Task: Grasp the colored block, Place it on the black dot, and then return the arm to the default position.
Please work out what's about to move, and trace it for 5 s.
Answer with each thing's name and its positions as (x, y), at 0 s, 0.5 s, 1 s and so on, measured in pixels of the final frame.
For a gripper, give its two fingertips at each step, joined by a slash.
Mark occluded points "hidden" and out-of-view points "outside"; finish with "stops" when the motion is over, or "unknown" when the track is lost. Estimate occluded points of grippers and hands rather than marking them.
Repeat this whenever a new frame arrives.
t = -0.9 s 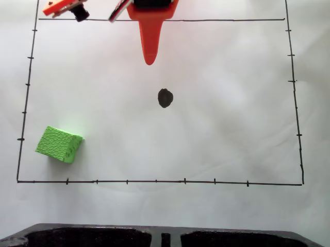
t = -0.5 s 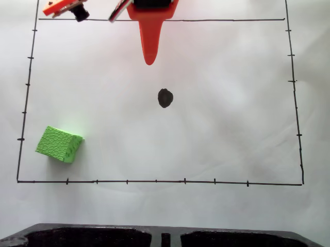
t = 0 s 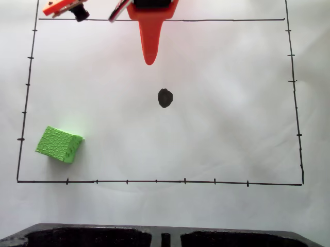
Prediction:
green foam cube: (59, 145) (59, 145) (59, 145) (59, 145) (59, 145) (59, 145) (60, 144) (61, 143) (68, 139) (108, 123) (154, 106)
gripper: (148, 68)/(148, 68) (124, 66)/(124, 66) (82, 65)/(82, 66) (33, 95)/(23, 103) (33, 110)/(5, 134) (60, 121)/(27, 155) (74, 128)/(46, 163) (76, 136)/(56, 163) (80, 136)/(68, 153) (114, 116)/(104, 135) (164, 96)/(159, 115)

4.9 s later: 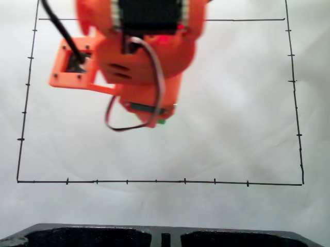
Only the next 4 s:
green foam cube: (153, 108) (157, 99) (160, 94) stops
gripper: (157, 97)/(151, 116) (165, 81)/(161, 99) (164, 81)/(159, 100) (165, 69)/(157, 110) (169, 43)/(174, 95) (164, 24)/(170, 39) (157, 31)/(158, 31) (159, 67)/(159, 67) (162, 68)/(162, 68)

